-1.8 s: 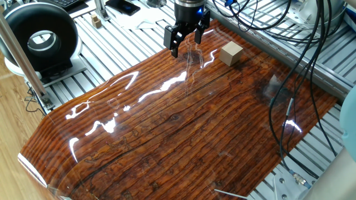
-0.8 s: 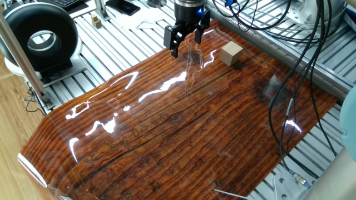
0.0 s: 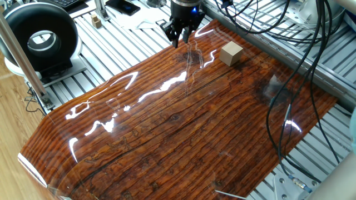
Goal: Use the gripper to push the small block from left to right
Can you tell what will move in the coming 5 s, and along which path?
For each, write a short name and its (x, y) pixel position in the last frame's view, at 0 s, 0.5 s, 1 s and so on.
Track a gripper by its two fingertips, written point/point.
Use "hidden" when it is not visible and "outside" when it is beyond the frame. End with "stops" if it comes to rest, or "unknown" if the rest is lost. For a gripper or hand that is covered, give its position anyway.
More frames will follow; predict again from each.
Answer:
gripper: (179, 45)/(180, 45) (178, 42)/(178, 41) (183, 44)/(183, 43) (174, 49)/(174, 49) (177, 48)/(178, 48) (191, 53)/(192, 53) (207, 50)/(207, 50) (224, 40)/(224, 40) (232, 35)/(232, 35) (234, 34)/(234, 34) (239, 34)/(239, 34)

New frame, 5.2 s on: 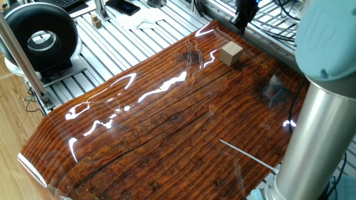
gripper: (239, 34)/(239, 34) (240, 37)/(240, 37) (239, 39)/(239, 39) (237, 41)/(237, 41) (236, 42)/(236, 42) (235, 43)/(236, 43) (236, 44)/(236, 44) (237, 46)/(237, 46) stops

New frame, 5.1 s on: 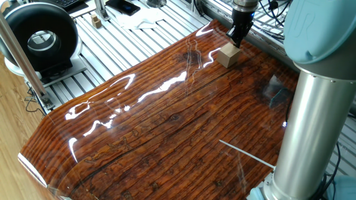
small wooden block: (229, 55) (226, 56) (224, 58) (221, 59) (217, 60) (213, 62) (207, 63) (203, 65) (199, 67) (195, 69) (192, 70)
gripper: (235, 48)/(235, 48) (233, 49)/(233, 49) (231, 50)/(231, 50) (228, 51)/(228, 51) (224, 52)/(225, 52) (220, 54)/(221, 54) (215, 55)/(215, 55) (211, 57)/(211, 57) (207, 59)/(207, 59) (204, 61)/(204, 61) (199, 63)/(199, 63)

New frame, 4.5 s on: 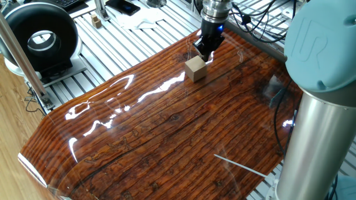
small wooden block: (195, 69) (192, 70) (190, 72) (191, 72) (191, 72) (191, 72) (191, 72) (191, 72) (191, 72) (190, 73) (186, 75)
gripper: (204, 61)/(204, 61) (199, 63)/(200, 63) (199, 64)/(199, 64) (199, 64)/(199, 64) (200, 64)/(200, 64) (209, 58)/(209, 58) (213, 54)/(213, 54) (212, 53)/(212, 53) (209, 58)/(209, 58) (204, 66)/(204, 65) (198, 69)/(198, 69)

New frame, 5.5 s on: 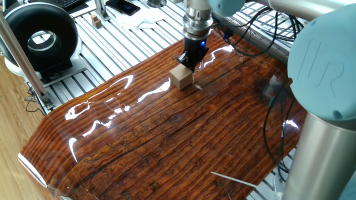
small wooden block: (181, 77) (174, 80) (168, 84) (161, 87) (156, 90) (151, 94) (144, 98) (137, 102) (133, 104) (127, 106) (124, 108)
gripper: (191, 72)/(191, 72) (181, 77)/(182, 76) (174, 80)/(174, 80) (170, 83)/(170, 83) (166, 85)/(167, 85) (160, 89)/(161, 89) (154, 92)/(155, 92) (149, 96)/(149, 95) (143, 98)/(143, 98) (138, 100)/(138, 100) (133, 100)/(134, 100)

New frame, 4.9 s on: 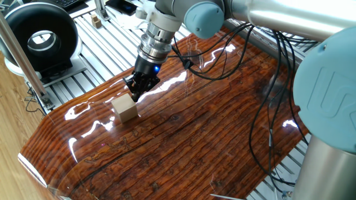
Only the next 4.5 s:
small wooden block: (125, 108) (121, 109) (118, 110) stops
gripper: (135, 100)/(135, 100) (131, 100)/(131, 100) (128, 101)/(128, 101) (126, 102)/(126, 102) (137, 98)/(138, 98) (154, 75)/(154, 75) (153, 62)/(154, 62) (154, 54)/(154, 54) (157, 50)/(158, 50) (169, 51)/(169, 51)

